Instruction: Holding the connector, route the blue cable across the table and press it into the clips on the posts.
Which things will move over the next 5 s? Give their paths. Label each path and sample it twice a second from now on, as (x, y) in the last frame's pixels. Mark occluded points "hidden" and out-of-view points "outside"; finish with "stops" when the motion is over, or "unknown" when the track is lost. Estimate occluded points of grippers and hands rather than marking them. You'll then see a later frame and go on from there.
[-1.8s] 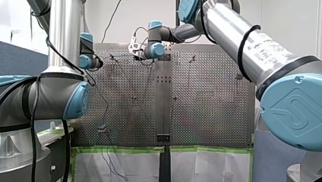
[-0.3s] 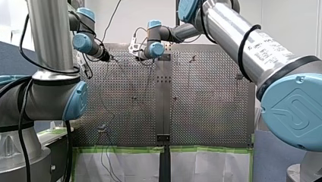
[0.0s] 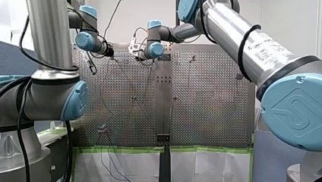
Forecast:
blue cable with connector: (113, 114) (113, 114) (113, 114) (113, 114) (113, 114) (112, 115) (115, 120) (118, 127) stops
robot's left gripper: (112, 50) (117, 51) (121, 52) (124, 57) (123, 57) (120, 62) (121, 69) (121, 90) (124, 93) (123, 100) (125, 100)
robot's right gripper: (137, 57) (138, 57) (138, 56) (138, 56) (138, 56) (137, 60) (139, 73) (143, 86) (145, 96) (146, 98) (147, 99)

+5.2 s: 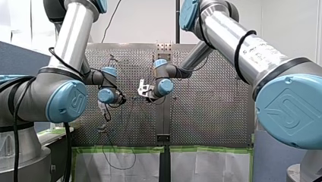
blue cable with connector: (119, 125) (119, 123) (119, 122) (120, 121) (120, 120) (120, 121) (120, 121) (120, 120) (120, 118) (120, 115) (120, 110)
robot's left gripper: (124, 98) (122, 97) (124, 99) (122, 102) (133, 92) (140, 95) (144, 96) (147, 101) (146, 102) (145, 92) (144, 79)
robot's right gripper: (148, 99) (154, 99) (156, 98) (158, 98) (158, 98) (158, 98) (159, 98) (160, 98) (161, 98) (162, 88) (163, 78)

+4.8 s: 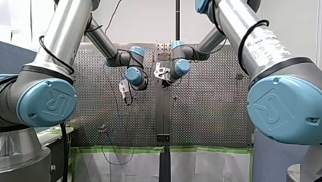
blue cable with connector: (120, 114) (121, 105) (120, 98) (119, 93) (120, 94) (121, 93) stops
robot's left gripper: (144, 85) (143, 70) (142, 52) (141, 56) (142, 55) (143, 57) (144, 61) (144, 63) (141, 62) (146, 59) (150, 51)
robot's right gripper: (163, 84) (164, 69) (166, 52) (167, 43) (167, 56) (169, 58) (174, 61) (178, 60) stops

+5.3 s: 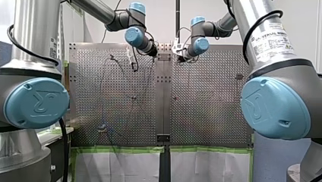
blue cable with connector: (123, 92) (123, 92) (123, 92) (123, 92) (123, 92) (123, 92) (123, 92) (123, 92) (123, 92) (124, 94) (125, 97)
robot's left gripper: (156, 51) (166, 52) (165, 52) (166, 54) (167, 57) (166, 58) (164, 59) (162, 60) (164, 64) (165, 72) (165, 88)
robot's right gripper: (179, 59) (180, 59) (179, 59) (179, 59) (179, 59) (179, 59) (179, 59) (180, 63) (183, 63) (185, 72) (186, 86)

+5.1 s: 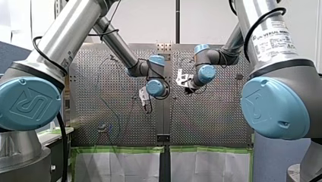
blue cable with connector: (126, 98) (128, 99) (129, 99) (130, 98) (130, 98) (131, 97) stops
robot's left gripper: (165, 90) (167, 106) (171, 104) (170, 101) (167, 101) (170, 101) (169, 99) (166, 97) (166, 99) (172, 96) (182, 93)
robot's right gripper: (187, 91) (191, 105) (193, 99) (195, 100) (198, 98) (198, 98) (199, 97) (199, 99) (202, 97) (206, 97) (206, 96)

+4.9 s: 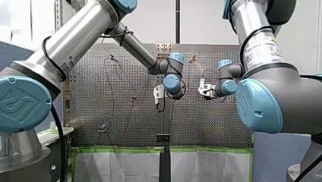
robot's left gripper: (179, 94) (186, 98) (187, 105) (190, 96) (189, 100) (191, 98) (189, 99) (188, 92) (186, 80) (190, 72) (190, 68)
robot's right gripper: (205, 96) (207, 95) (207, 95) (207, 95) (207, 95) (207, 94) (207, 91) (205, 89) (206, 77) (207, 61) (206, 52)

